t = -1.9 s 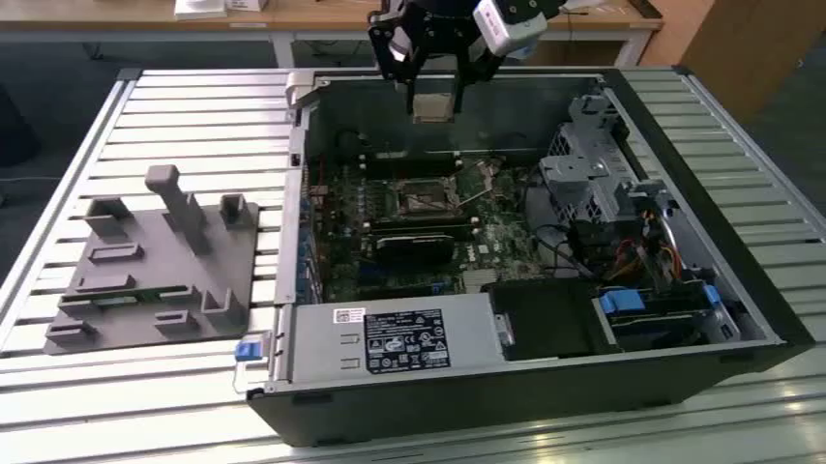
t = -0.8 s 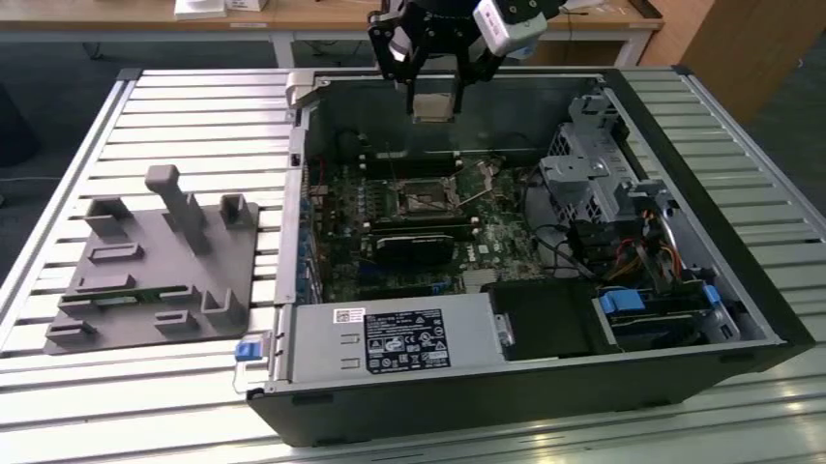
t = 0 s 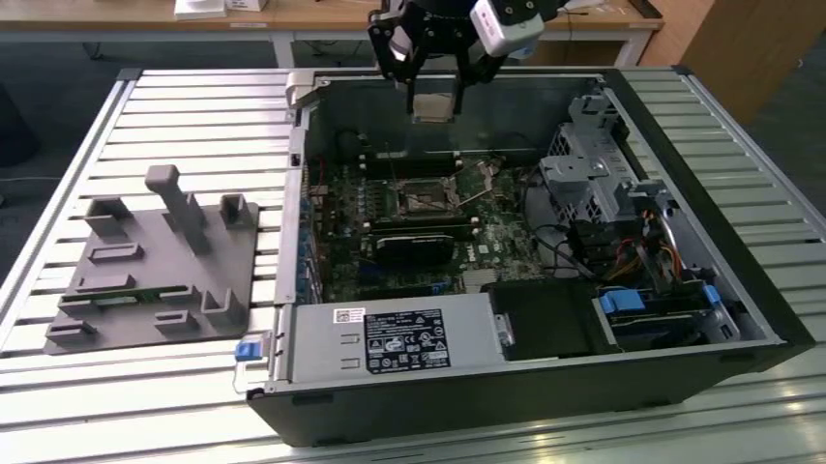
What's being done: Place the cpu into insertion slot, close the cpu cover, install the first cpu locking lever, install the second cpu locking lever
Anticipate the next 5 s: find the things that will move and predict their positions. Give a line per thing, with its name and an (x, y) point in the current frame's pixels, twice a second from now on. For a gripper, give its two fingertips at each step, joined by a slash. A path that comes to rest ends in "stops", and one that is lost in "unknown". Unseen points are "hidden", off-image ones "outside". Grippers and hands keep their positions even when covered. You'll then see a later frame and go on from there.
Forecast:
gripper: (451, 119)/(411, 118) (452, 121)/(412, 118) (453, 123)/(413, 117) (454, 124)/(415, 117) (455, 126)/(416, 117) (455, 128)/(418, 117) (455, 130)/(419, 117) stops

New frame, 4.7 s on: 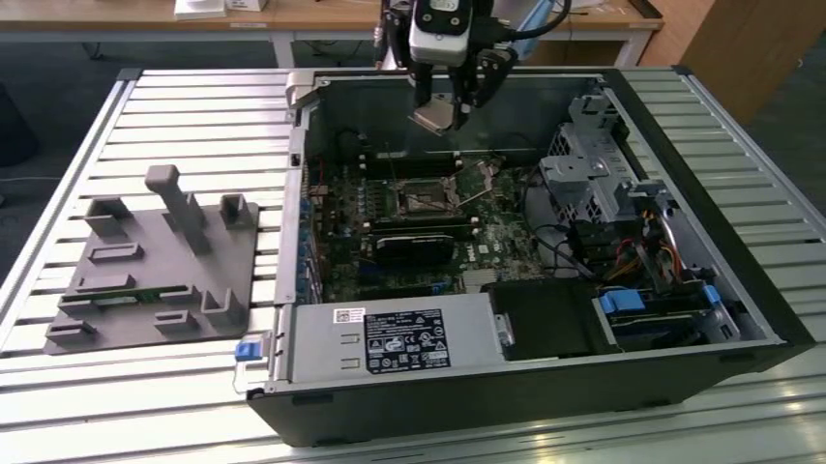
silver CPU chip: (436, 116) (436, 117) (436, 117) (436, 119) (436, 121) (436, 123) (436, 125) (436, 128) stops
gripper: (456, 135)/(424, 117) (456, 136)/(426, 117) (455, 138)/(428, 118) (455, 141)/(430, 119) (454, 144)/(432, 121) (453, 146)/(435, 122) (452, 149)/(435, 125) (452, 153)/(435, 129) stops

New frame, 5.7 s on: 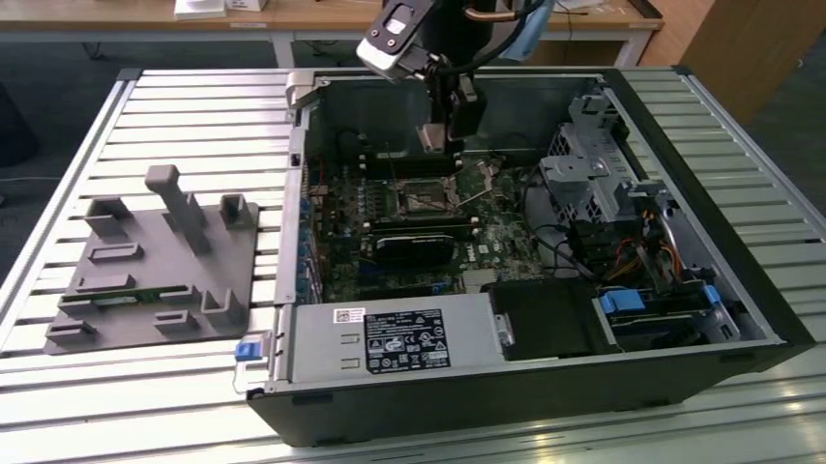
silver CPU chip: (439, 135) (439, 138) (439, 140) (439, 143) (439, 145) (439, 147) (439, 149) stops
gripper: (451, 161)/(440, 136) (451, 163)/(440, 138) (451, 165)/(441, 140) (450, 168)/(441, 143) (449, 170)/(441, 145) (448, 171)/(440, 146) (448, 173)/(440, 148) stops

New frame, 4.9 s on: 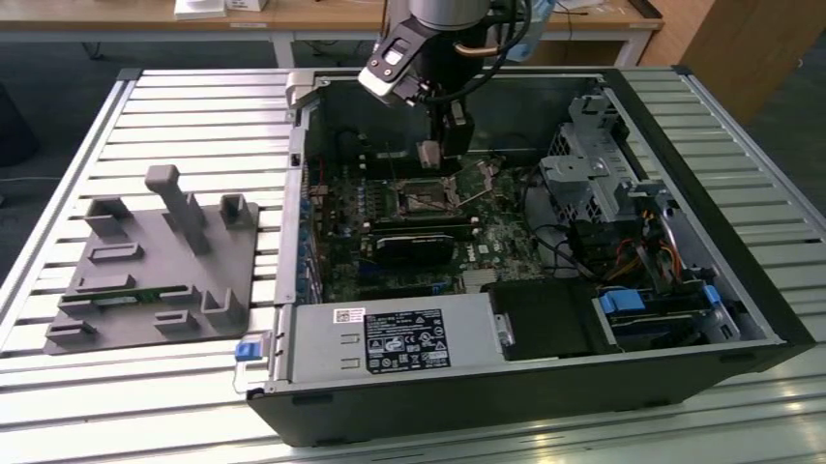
silver CPU chip: (438, 153) (437, 156) (436, 159) (436, 161) (436, 164) (435, 166) (435, 168) stops
gripper: (446, 176)/(438, 152) (445, 178)/(438, 155) (444, 181)/(437, 157) (443, 183)/(437, 160) (443, 186)/(437, 162) (443, 188)/(436, 165) (442, 190)/(436, 167) stops

